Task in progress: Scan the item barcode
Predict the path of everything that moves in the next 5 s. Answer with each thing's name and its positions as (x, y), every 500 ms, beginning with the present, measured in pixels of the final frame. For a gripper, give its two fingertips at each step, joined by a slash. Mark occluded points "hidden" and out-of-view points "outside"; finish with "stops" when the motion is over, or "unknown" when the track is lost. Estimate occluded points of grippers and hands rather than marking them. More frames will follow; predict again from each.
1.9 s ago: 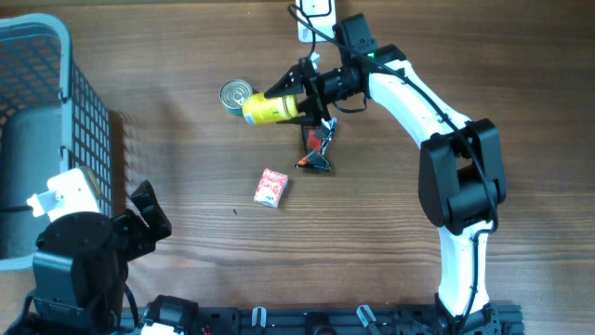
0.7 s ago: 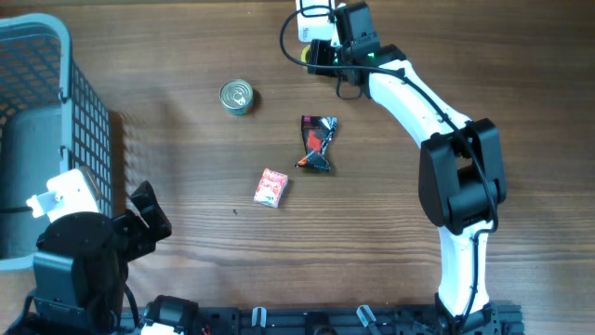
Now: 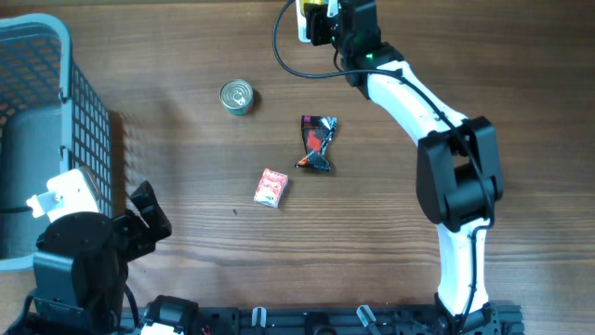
yellow bottle: (313, 6) (314, 2) (313, 2) (310, 3) (299, 24) hidden hidden (515, 99) (520, 99) (526, 100) (533, 115)
robot's left gripper: (84, 213)/(146, 187) (84, 213)/(146, 187) (84, 213)/(146, 187) (84, 213)/(146, 187) (79, 219)/(142, 193) (76, 220)/(139, 193) (76, 219)/(139, 191) (72, 217)/(135, 188) stops
robot's right gripper: (306, 7)/(330, 3) outside outside outside (281, 32)/(303, 22) (362, 61)/(385, 50) (530, 85)/(559, 88) (504, 83)/(529, 86) (488, 77)/(513, 79) (528, 86)/(554, 92) (533, 109)/(564, 121)

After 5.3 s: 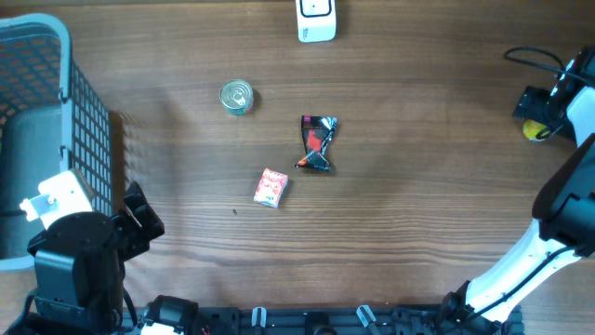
black and red snack packet: (316, 143) (316, 143) (316, 143) (316, 143) (316, 143) (314, 145) (316, 145) (312, 144) (291, 133) (270, 122) (251, 113)
small red and white pack: (271, 188) (271, 188) (271, 188) (271, 188) (271, 188) (271, 188) (271, 188) (270, 189) (266, 193) (263, 198) (259, 202)
robot's left gripper: (72, 217)/(135, 188) (64, 218)/(128, 188) (60, 220)/(124, 188) (42, 265)/(104, 231) (18, 277)/(77, 231) (18, 277)/(77, 231) (18, 277)/(77, 231) (18, 277)/(78, 232) (18, 278)/(78, 232) (20, 280)/(80, 234) (22, 282)/(81, 237)
robot's right gripper: (524, 111)/(567, 128) (502, 54)/(554, 67) (249, 108)/(297, 84) (275, 122)/(321, 123) (291, 142)/(332, 152) (299, 148)/(328, 156) (312, 143)/(322, 146) (309, 145)/(316, 146) (275, 157)/(275, 157) (261, 117)/(261, 117) (256, 108)/(256, 109)

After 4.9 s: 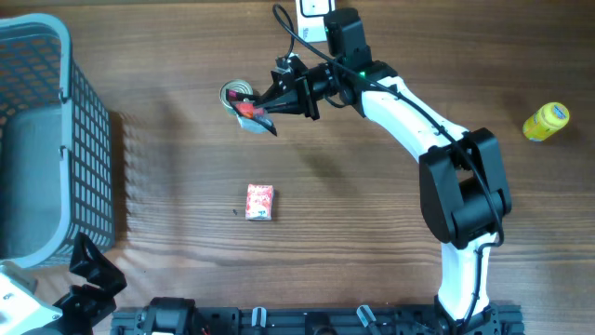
black and red snack packet: (251, 113) (259, 110) (288, 97) (323, 80) (335, 84) (336, 95) (335, 83) (329, 68) (298, 47) (295, 37) (304, 26)
robot's right gripper: (256, 109)/(256, 109) (265, 110)/(265, 111) (298, 99)/(298, 99) (334, 79)/(334, 79) (345, 83)/(345, 83) (341, 102)/(341, 102) (340, 97)/(340, 97) (341, 60)/(341, 61) (307, 29)/(307, 29) (306, 40)/(306, 40) (319, 19)/(319, 20)

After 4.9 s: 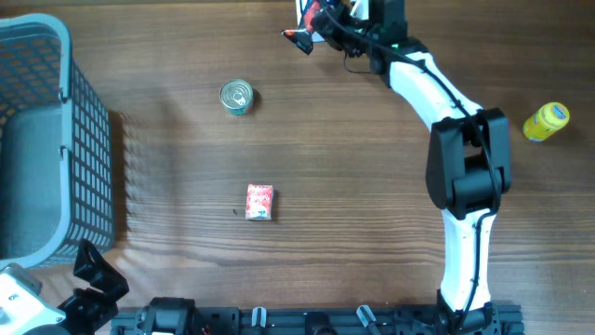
black and red snack packet: (305, 27) (299, 21) (293, 15) (291, 9) (293, 6) (314, 15) (366, 36) (431, 66) (481, 92) stops
robot's right gripper: (314, 22)/(314, 23) outside (300, 14)/(300, 14) (303, 6)/(303, 7) (306, 5)/(306, 5) outside (351, 21)/(351, 21) (464, 44)/(464, 44) (514, 59)/(523, 69) (435, 39)/(463, 71) (337, 66)/(377, 76)

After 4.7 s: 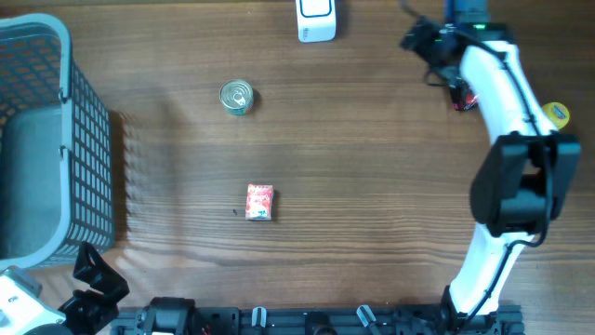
small red and white pack: (259, 202) (259, 202) (259, 202) (259, 202) hidden hidden hidden (250, 207) (251, 201) (253, 192) (255, 183)
robot's left gripper: (28, 293)/(86, 246) (29, 296)/(87, 249) (31, 301)/(90, 254) (36, 300)/(95, 255) (38, 301)/(96, 256) stops
robot's right gripper: (403, 43)/(437, 69) (308, 101)/(350, 101) (246, 171)/(291, 170) (252, 229)/(282, 197) (248, 225)/(254, 182) (252, 229)/(256, 189) (263, 210)/(269, 181) (258, 213)/(262, 192) (254, 195)/(254, 175) (268, 163)/(262, 138) (272, 191)/(279, 155)

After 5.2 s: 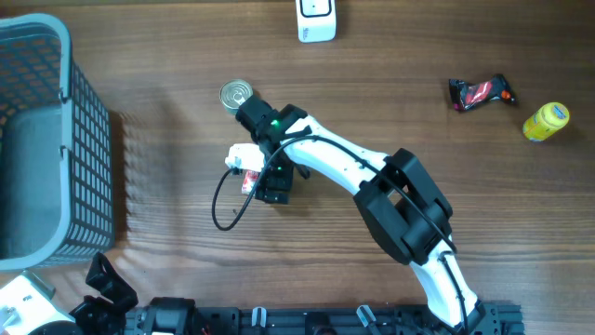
small red and white pack: (256, 180) (256, 180) (257, 181) (257, 181) (257, 186) (258, 191) (259, 196) (263, 163) (260, 129) (268, 114) (289, 111)
robot's right gripper: (269, 202)/(274, 163) (257, 203)/(267, 166) (252, 200)/(260, 168) (255, 202)/(261, 167) (255, 194)/(261, 165) (258, 187)/(262, 170) (260, 216)/(261, 201) (271, 170)/(262, 149) (263, 149)/(252, 125) (252, 120)/(249, 96) (276, 83)/(304, 75)

